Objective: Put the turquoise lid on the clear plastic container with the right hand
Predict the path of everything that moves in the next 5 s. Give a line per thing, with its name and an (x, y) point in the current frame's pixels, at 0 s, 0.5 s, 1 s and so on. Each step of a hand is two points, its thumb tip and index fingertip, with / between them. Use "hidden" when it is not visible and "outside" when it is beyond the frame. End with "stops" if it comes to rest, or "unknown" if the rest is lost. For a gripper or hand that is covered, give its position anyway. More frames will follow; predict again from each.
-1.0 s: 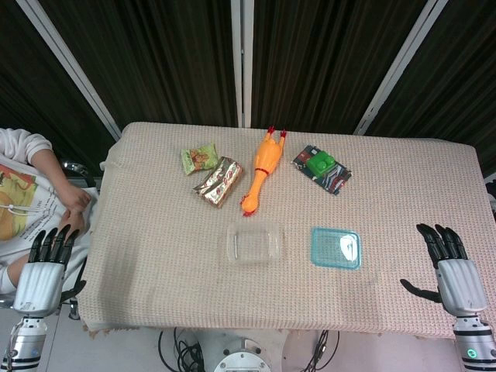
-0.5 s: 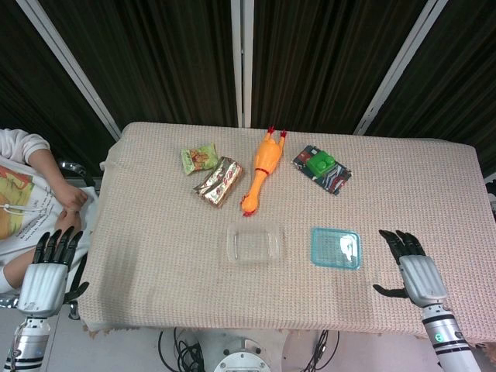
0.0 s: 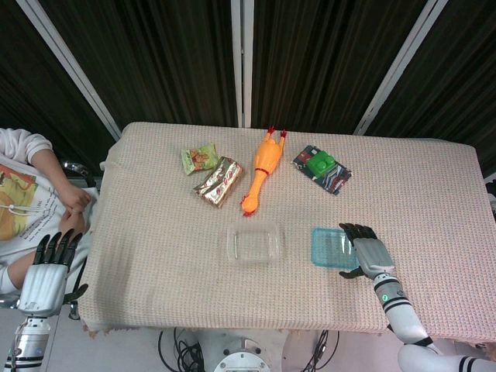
turquoise lid: (336, 248) (336, 248) (335, 246) (328, 236) (275, 240) (253, 242) (252, 243) (251, 242) (253, 243) stops
right robot hand: (339, 273)/(339, 224) (333, 269)/(333, 222) (332, 267)/(332, 220) (328, 259)/(323, 207) (279, 262)/(269, 211) (257, 264)/(248, 214) (253, 265)/(246, 215) (250, 263)/(244, 214) (252, 264)/(249, 215) (251, 264)/(247, 215) (256, 265)/(251, 215)

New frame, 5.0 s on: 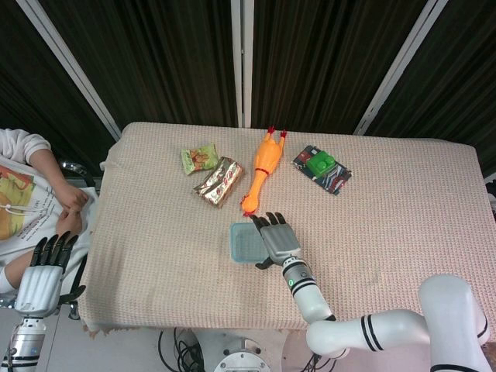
right robot hand: (256, 265)/(251, 215) (258, 267)/(250, 216) (258, 269)/(244, 218) (253, 284)/(230, 236) (255, 294)/(231, 247) (256, 298)/(231, 251) (254, 282)/(233, 234) (247, 269)/(229, 223) (247, 269)/(229, 224) (265, 263)/(252, 216) (293, 253)/(285, 203)

